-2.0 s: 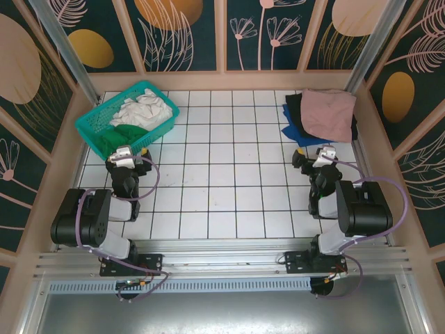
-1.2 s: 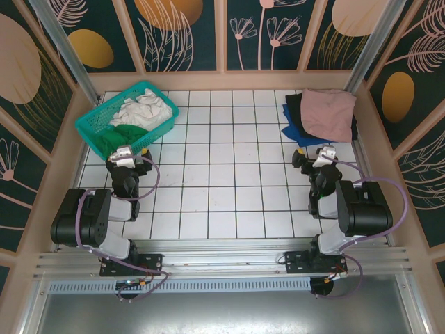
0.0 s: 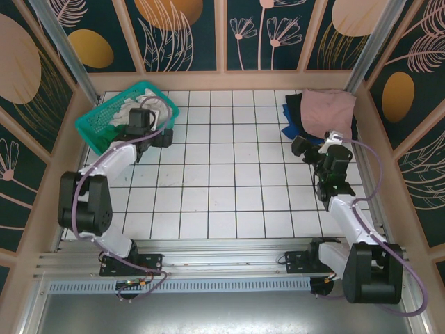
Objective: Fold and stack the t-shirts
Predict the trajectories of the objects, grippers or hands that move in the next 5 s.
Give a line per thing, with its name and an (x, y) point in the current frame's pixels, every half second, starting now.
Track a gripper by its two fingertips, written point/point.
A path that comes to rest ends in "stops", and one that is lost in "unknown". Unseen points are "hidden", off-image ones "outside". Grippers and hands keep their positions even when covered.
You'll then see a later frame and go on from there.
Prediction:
green t-shirt: (122, 138) (123, 142) (123, 146) (116, 141) (115, 140) (113, 139) (111, 135) (108, 127) (129, 127) (184, 139) (207, 153)
teal plastic basket: (127, 121) (122, 125) (112, 130) (106, 125) stops
white t-shirt: (143, 111) (135, 114) (118, 118) (112, 114) stops
robot's left gripper: (143, 131)/(166, 134) (149, 131)/(160, 135) (145, 119)/(149, 120) (138, 113)/(141, 113) (128, 101)/(149, 102) (92, 142)/(114, 130) (95, 146)/(110, 136) (107, 127)/(107, 127) (129, 43)/(129, 43) (166, 46)/(169, 45) (161, 137)/(181, 129)
robot's right gripper: (299, 137)/(320, 145) (299, 143)/(319, 150) (301, 143)/(321, 151) (303, 144)/(323, 151) (300, 140)/(320, 149) (284, 141)/(306, 146) (284, 147)/(303, 151) (282, 146)/(301, 149) (275, 138)/(292, 140) (269, 131)/(285, 132) (246, 157)/(262, 157)

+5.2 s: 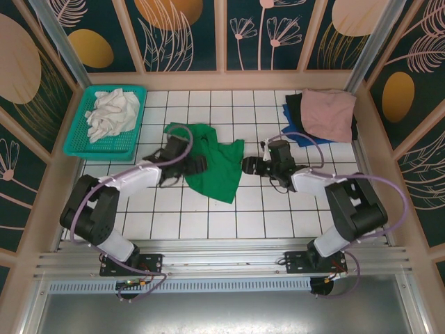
green t-shirt: (210, 159) (218, 152) (225, 144) (230, 146) (231, 152) (232, 150) (215, 134) (209, 136) (216, 149) (223, 160) (223, 154)
robot's left gripper: (181, 167)/(202, 163) (201, 178)/(204, 178) (162, 116)/(162, 116) (161, 114)/(166, 114) (157, 160)/(176, 157) (178, 155)/(178, 155) (146, 110)/(146, 110) (152, 61)/(154, 60) (161, 110)/(179, 109) (162, 188)/(176, 185) (173, 145)/(173, 145)
robot's right gripper: (244, 164)/(259, 165) (236, 153)/(240, 154) (274, 117)/(274, 117) (279, 107)/(286, 108) (247, 177)/(261, 176) (254, 174)/(256, 173) (280, 122)/(280, 122) (277, 96)/(277, 96) (277, 133)/(292, 137) (287, 172)/(300, 178) (266, 148)/(271, 150)

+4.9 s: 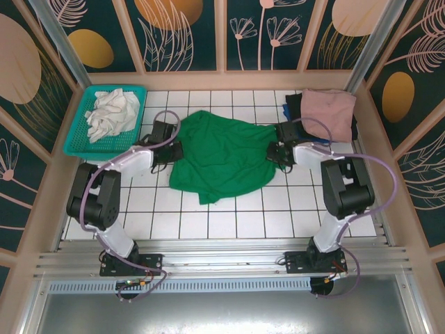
green t-shirt: (224, 155) (218, 147) (218, 147) (218, 147) (218, 146) (216, 140) (216, 147) stops
robot's left gripper: (177, 154)/(177, 154) (153, 148)/(168, 144) (180, 179)/(192, 177) (194, 181)/(205, 180) (200, 180)/(200, 180) (186, 153)/(186, 153) (171, 156)/(183, 155) (171, 172)/(186, 171) (165, 172)/(166, 172) (163, 157)/(173, 155) (171, 178)/(171, 178)
robot's right gripper: (271, 156)/(274, 157) (274, 154)/(287, 159) (282, 162)/(292, 167) (263, 158)/(271, 161) (269, 156)/(271, 157) (273, 149)/(274, 149) (267, 154)/(276, 156) (254, 168)/(264, 169) (263, 174)/(263, 174) (277, 153)/(277, 153) (288, 159)/(288, 159)

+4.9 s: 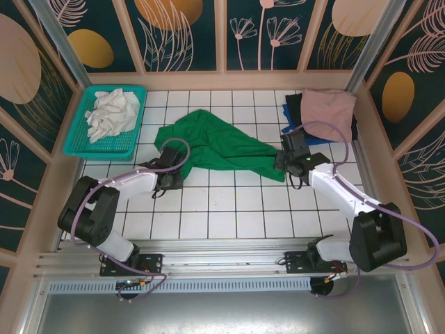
green t-shirt: (214, 147) (217, 147) (219, 148) (219, 148) (219, 148) (219, 148) (219, 148) (219, 147) (215, 145) (211, 143) (212, 135)
robot's left gripper: (170, 181)/(176, 181) (162, 153)/(163, 153) (157, 157)/(168, 155) (176, 170)/(180, 170) (163, 168)/(174, 166) (156, 164)/(167, 162) (161, 162)/(164, 162) (160, 153)/(160, 153) (160, 165)/(160, 165) (150, 147)/(150, 147) (114, 99)/(114, 99)
robot's right gripper: (284, 160)/(284, 160) (291, 155)/(291, 155) (281, 160)/(282, 160) (281, 153)/(281, 153) (283, 157)/(283, 157) (285, 159)/(285, 159) (285, 160)/(285, 160) (286, 154)/(286, 154) (285, 158)/(285, 158) (283, 150)/(283, 150) (294, 109)/(294, 109)

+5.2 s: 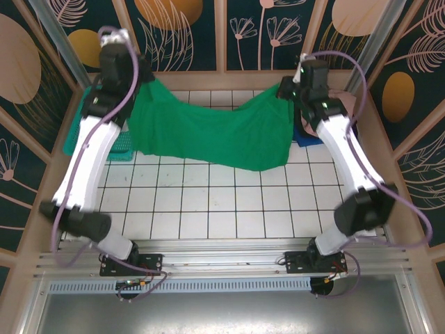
green t-shirt: (213, 131) (218, 142) (223, 154) (227, 163) (227, 163) (227, 163) (227, 163) (226, 164) (225, 165) (225, 165) (221, 164)
robot's left gripper: (135, 58)/(135, 58) (108, 15)/(108, 15) (144, 150)/(144, 150) (135, 165)/(154, 154) (161, 159)/(181, 153) (166, 159)/(166, 159) (165, 167)/(177, 165) (163, 175)/(163, 175) (137, 184)/(138, 183) (162, 157)/(175, 154) (160, 152)/(163, 151)
robot's right gripper: (285, 82)/(285, 82) (304, 40)/(304, 40) (290, 166)/(291, 166) (295, 158)/(305, 163) (257, 159)/(269, 162) (274, 168)/(285, 173) (277, 167)/(288, 173) (279, 167)/(290, 173) (281, 168)/(291, 174) (276, 162)/(287, 168) (279, 161)/(289, 166)

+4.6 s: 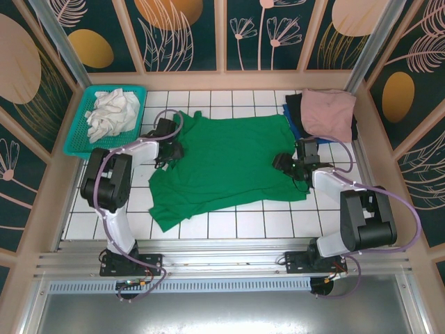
green t-shirt: (225, 165) (220, 164) (213, 165) (213, 165) (213, 165) (213, 164) (213, 160) (214, 155) (214, 152) stops
robot's left gripper: (164, 156)/(177, 153) (155, 152)/(155, 152) (146, 154)/(155, 151) (156, 105)/(166, 103) (162, 115)/(172, 113) (170, 113)/(170, 113) (160, 78)/(160, 78) (150, 108)/(169, 102) (157, 153)/(178, 147) (173, 145)/(192, 139) (172, 144)/(190, 137)
robot's right gripper: (276, 162)/(287, 168) (281, 163)/(290, 168) (283, 165)/(292, 171) (270, 116)/(280, 119) (264, 105)/(275, 108) (271, 111)/(272, 112) (281, 107)/(281, 107) (281, 104)/(290, 107) (274, 175)/(285, 178) (281, 181)/(284, 182) (289, 182)/(289, 182)

